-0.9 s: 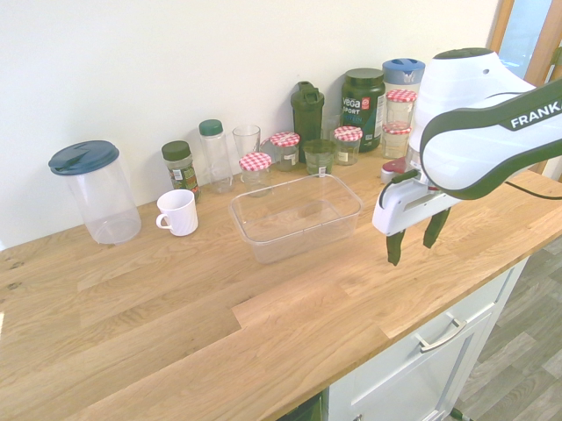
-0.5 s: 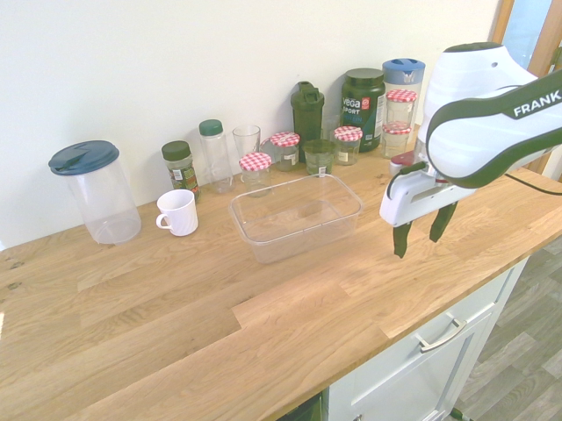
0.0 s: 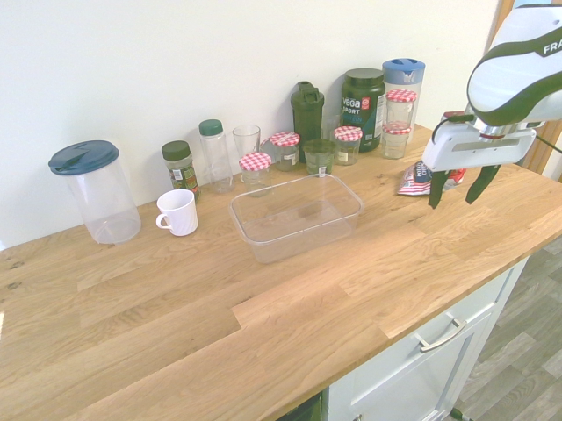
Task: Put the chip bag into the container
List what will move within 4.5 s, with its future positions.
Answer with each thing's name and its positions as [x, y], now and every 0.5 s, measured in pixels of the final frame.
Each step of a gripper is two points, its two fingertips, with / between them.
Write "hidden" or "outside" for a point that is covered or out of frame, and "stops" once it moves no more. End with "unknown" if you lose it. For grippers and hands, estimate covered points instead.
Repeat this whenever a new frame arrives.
potato chip bag: [432, 175] [432, 175] [431, 175] [426, 173] [422, 164] [418, 155] [378, 145] [325, 151] [302, 204] [299, 214]
robot gripper: [433, 208]/[468, 203] [444, 182]/[479, 185] [438, 178]/[470, 180] [432, 172]/[458, 175] [434, 161]/[451, 163] [436, 151]/[444, 152] [400, 138]/[405, 138] [346, 142]/[352, 142] [314, 198]/[320, 197] [309, 209]/[314, 208]

